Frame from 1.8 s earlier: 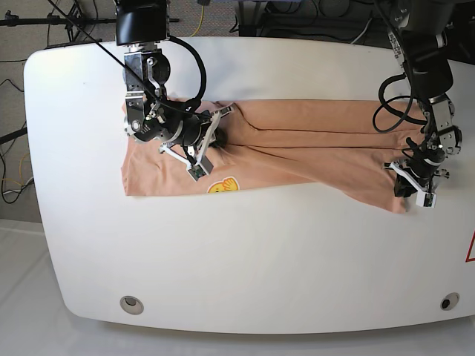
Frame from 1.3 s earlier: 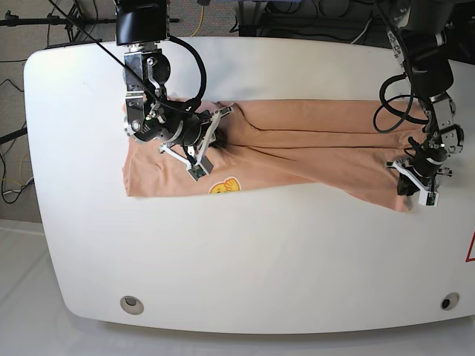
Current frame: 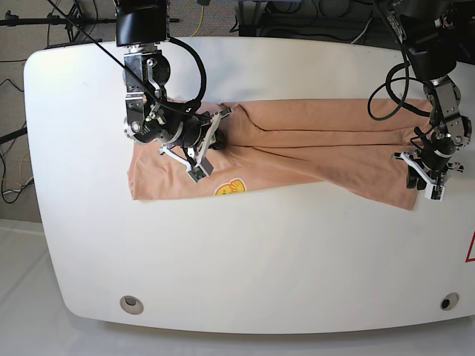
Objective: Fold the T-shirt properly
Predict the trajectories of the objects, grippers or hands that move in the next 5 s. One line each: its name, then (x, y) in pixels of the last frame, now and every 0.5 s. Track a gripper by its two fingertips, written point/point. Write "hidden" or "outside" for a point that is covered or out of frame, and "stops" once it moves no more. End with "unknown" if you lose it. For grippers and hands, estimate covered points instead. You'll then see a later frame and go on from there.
robot's left gripper: (418, 190)/(411, 189) (429, 215)/(407, 213) (419, 204)/(399, 205) (422, 203)/(402, 205) (406, 205)/(385, 205) (397, 203)/(384, 203) (390, 202)/(385, 202) (389, 199)/(386, 199) (395, 186)/(392, 185) (390, 176)/(388, 175) (391, 177)/(389, 176)

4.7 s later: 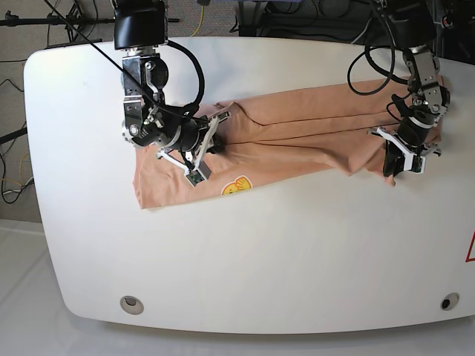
robot's left gripper: (390, 176)/(388, 176) (400, 177)/(398, 176) (409, 184)/(407, 183) (411, 176)/(408, 175) (418, 178)/(415, 177) (416, 160)/(414, 159) (423, 148)/(420, 147) (426, 133)/(424, 132) (426, 132)/(424, 130) (438, 138)/(419, 124) (465, 149)/(443, 138)

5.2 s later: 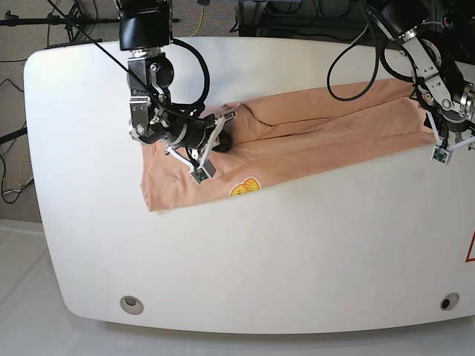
peach T-shirt with yellow print: (292, 138) (292, 138) (292, 138) (292, 138) (292, 138) (292, 138) (292, 138) (292, 138) (291, 138) (287, 141) (278, 144)
robot's left gripper: (469, 148)/(447, 137) (467, 120)/(445, 111) outside/(470, 106) outside outside/(467, 136) (472, 108)/(451, 114) (467, 106)/(447, 112) outside/(457, 120) (468, 119)/(446, 125) (451, 121)/(430, 126) (441, 130)/(421, 135)
robot's right gripper: (227, 146)/(227, 146) (229, 159)/(229, 159) (233, 159)/(232, 159) (233, 159)/(232, 159) (232, 157)/(231, 157) (229, 154)/(229, 154) (228, 156)/(228, 156) (228, 154)/(228, 154) (228, 150)/(228, 150) stops

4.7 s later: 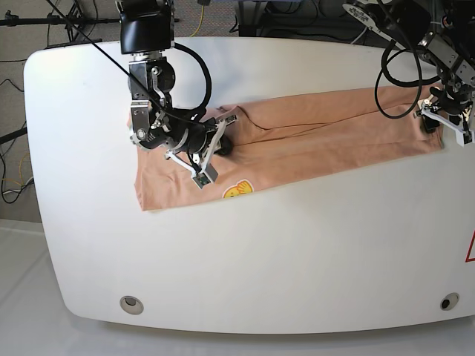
peach T-shirt with yellow print: (284, 142) (273, 145) (263, 148) (256, 149) (251, 149) (250, 149) (249, 150) (247, 150) (243, 150) (236, 150) (228, 149)
robot's left gripper: (448, 124)/(427, 129) (438, 132)/(417, 137) (412, 143)/(409, 144) (400, 144)/(397, 144) (402, 144)/(398, 144) (399, 143)/(395, 143) (400, 157)/(396, 157) (397, 164)/(394, 164) (382, 173)/(378, 172) (353, 183)/(349, 181) (333, 192)/(329, 190)
robot's right gripper: (228, 150)/(228, 150) (228, 150)/(228, 150) (228, 150)/(228, 150) (228, 150)/(228, 150) (228, 150)/(228, 150) (230, 150)/(229, 150) (243, 143)/(242, 143) (244, 142)/(243, 142) (246, 142)/(246, 142) (244, 144)/(244, 144) (249, 142)/(249, 142)

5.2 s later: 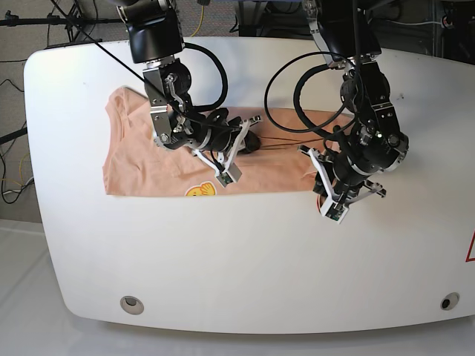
peach T-shirt with yellow print: (225, 149) (214, 149) (207, 149) (207, 149) (207, 149) (207, 149) (207, 149) (201, 148) stops
robot's left gripper: (320, 194)/(316, 192) (254, 196)/(250, 193) (233, 178)/(230, 175) (264, 190)/(242, 172) (263, 195)/(242, 178) (297, 186)/(276, 169) (313, 172)/(291, 156) (310, 148)/(290, 135) stops
robot's right gripper: (251, 141)/(251, 141) (252, 142)/(252, 142) (251, 142)/(251, 142) (250, 141)/(250, 141) (250, 141)/(250, 141) (250, 142)/(250, 142) (250, 142)/(250, 142) (244, 142)/(244, 142) (236, 147)/(236, 147) (230, 163)/(224, 166) (262, 144)/(242, 156)

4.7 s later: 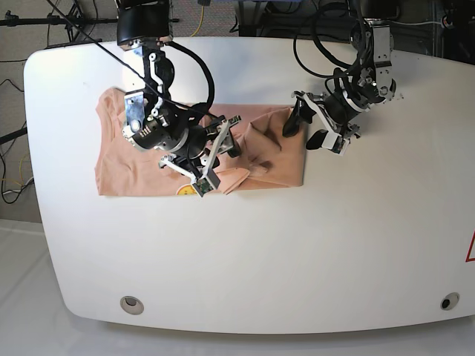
robot's right gripper: (236, 153)/(219, 162) (268, 137)/(249, 150) (294, 125)/(276, 140) (287, 122)/(270, 135) (284, 122)/(267, 134) (270, 135)/(253, 146) (253, 143)/(235, 154) (246, 154)/(227, 164) (264, 150)/(245, 159) (261, 152)/(242, 160) (259, 150)/(240, 157)

